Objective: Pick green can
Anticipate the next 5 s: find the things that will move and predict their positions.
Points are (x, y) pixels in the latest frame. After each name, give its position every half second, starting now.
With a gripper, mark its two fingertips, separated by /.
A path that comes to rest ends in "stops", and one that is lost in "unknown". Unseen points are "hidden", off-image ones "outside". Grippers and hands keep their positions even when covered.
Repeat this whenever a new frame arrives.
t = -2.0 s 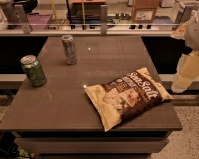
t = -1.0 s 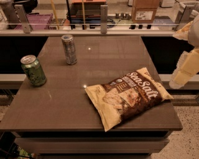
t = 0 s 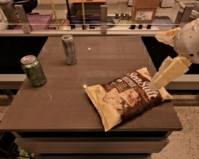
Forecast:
robot gripper: (151, 88)/(156, 37) (140, 90)/(152, 40) (136, 88)/(152, 41) (133, 88)/(149, 42) (123, 89)/(138, 44) (112, 89)/(127, 46) (99, 89)/(117, 46) (87, 89)/(105, 48) (74, 89)/(93, 49) (62, 91)/(83, 51) (54, 91)/(76, 52)

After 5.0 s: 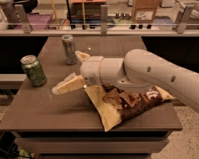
robot gripper: (54, 91)/(76, 52) (52, 85)/(75, 50) (48, 82)/(71, 48) (41, 83)/(64, 49) (34, 84)/(58, 50) (27, 84)/(51, 51) (21, 83)/(45, 49) (20, 78)/(38, 54) (21, 72)/(31, 57) stops

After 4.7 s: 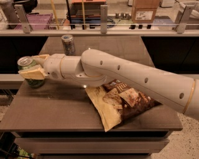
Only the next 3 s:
green soda can: (31, 72) (31, 71) (33, 68) (35, 61) (34, 53) (31, 44) (27, 33)
robot gripper: (19, 72)/(30, 58) (19, 72)/(30, 57) (21, 68)/(32, 53) (24, 62)/(33, 47) (23, 54)/(32, 38) (21, 45)/(30, 28) (16, 34)/(24, 15)

